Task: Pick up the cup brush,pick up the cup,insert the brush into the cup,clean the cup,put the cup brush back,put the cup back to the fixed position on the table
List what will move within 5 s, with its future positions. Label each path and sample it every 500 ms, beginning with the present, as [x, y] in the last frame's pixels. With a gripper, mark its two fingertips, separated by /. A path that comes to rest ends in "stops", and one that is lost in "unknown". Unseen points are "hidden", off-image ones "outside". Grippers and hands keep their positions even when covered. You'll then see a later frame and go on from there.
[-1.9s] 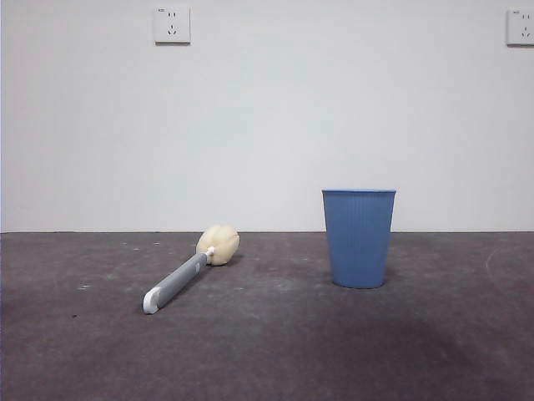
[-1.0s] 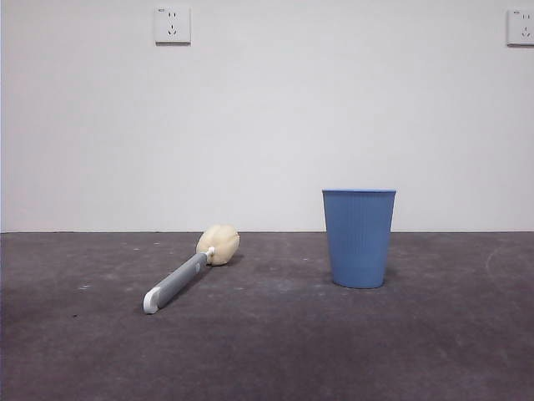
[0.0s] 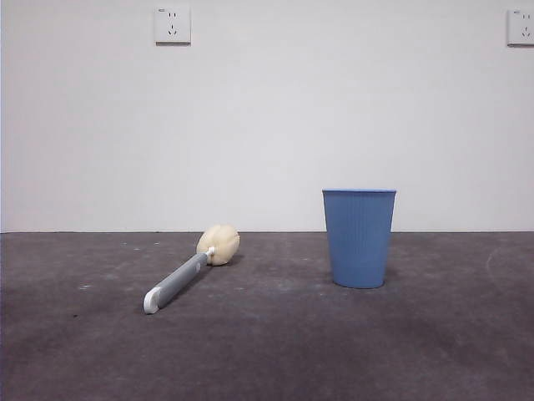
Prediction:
cup brush with grey handle and cream sponge head: [191, 268] [191, 268] [191, 268] [191, 268] [191, 268] [191, 268] [189, 218] [131, 60] [99, 45] [92, 52] [90, 53]
left gripper: outside [2, 49]/[38, 16] [76, 184]/[153, 163] [118, 243]/[196, 246] [121, 267]/[193, 274] [134, 289]/[182, 296] [124, 241]/[145, 249] [52, 78]/[73, 85] [6, 58]/[17, 63] [0, 61]/[3, 64] [0, 62]/[3, 66]
right gripper: outside outside outside outside outside outside outside [416, 90]/[489, 144] [357, 191]/[434, 212] [338, 226]/[408, 237] [324, 230]/[383, 236]

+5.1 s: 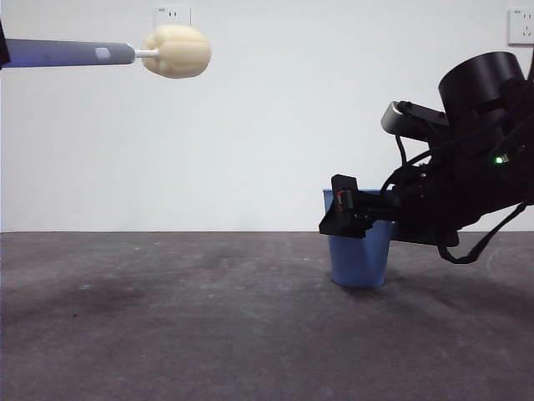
cup brush with grey handle and cream sponge head: [89, 53] [94, 54] [138, 126] [186, 173] [239, 200] [203, 207] [164, 185] [245, 204] [204, 187] [95, 129] [112, 111]
blue ribbed plastic cup: [359, 237] [358, 238] [432, 249] [427, 208] [375, 202] [385, 209] [386, 206] [379, 202] [365, 198] [376, 179] [417, 55]
left gripper: [0, 62]/[3, 66] [0, 63]/[2, 67] [0, 128]/[1, 132] [17, 174]/[21, 179] [90, 195]/[85, 204] [33, 205]/[27, 213] [4, 169]/[4, 177] [96, 201]/[92, 209] [51, 177]/[47, 185] [6, 111]/[6, 120] [31, 115]/[47, 122]
right gripper: [320, 230]/[377, 235] [324, 231]/[377, 232] [397, 275]/[426, 232] [422, 253]/[424, 200] [387, 261]/[375, 199] [396, 269]/[384, 205] [398, 266]/[385, 203] [388, 260]/[377, 198] [368, 255]/[362, 194] [364, 232]/[372, 174] [373, 75]/[445, 43]

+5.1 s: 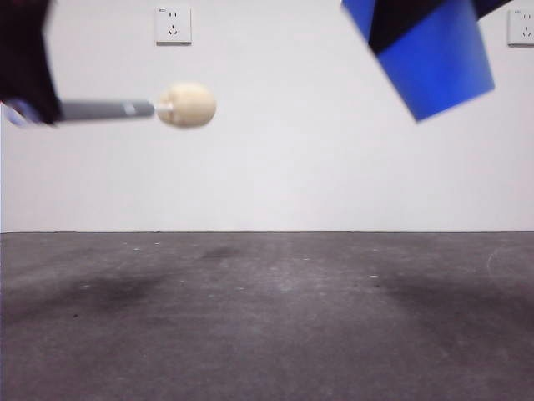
cup brush with grey handle and cream sponge head: [117, 109] [162, 230] [167, 261] [169, 269] stops
blue ribbed plastic cup: [422, 38] [455, 3] [455, 3] [422, 36] [395, 136] [375, 216] [371, 235] [371, 241] stops
left gripper: [35, 117]/[53, 124] [106, 248]/[127, 255] [112, 289]/[132, 296] [100, 304]/[161, 308] [88, 199]/[154, 195] [32, 69]/[98, 39] [25, 73]/[93, 43] [22, 75]/[89, 46] [2, 86]/[28, 80] [0, 88]/[13, 86] outside
right gripper: [375, 53]/[455, 25] [400, 0]/[484, 0] [400, 0]/[484, 0] [367, 14]/[455, 19] [350, 133]/[424, 137] [338, 208]/[397, 214] [332, 230]/[393, 231] [343, 210]/[413, 211] [473, 180]/[518, 206] [501, 164]/[532, 192] [501, 164]/[532, 192]

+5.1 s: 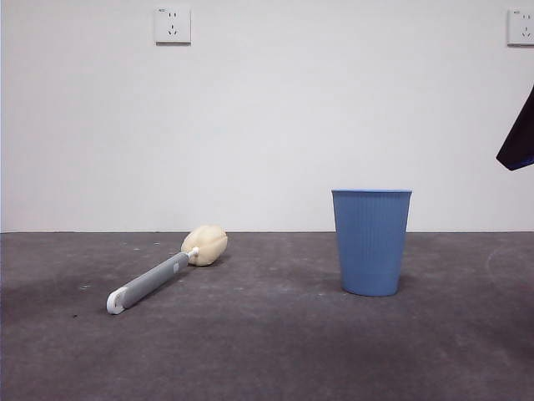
right gripper: [501, 164]/[532, 192] [501, 164]/[532, 192] [501, 164]/[532, 192] [499, 129]/[532, 159] outside outside outside outside outside outside outside

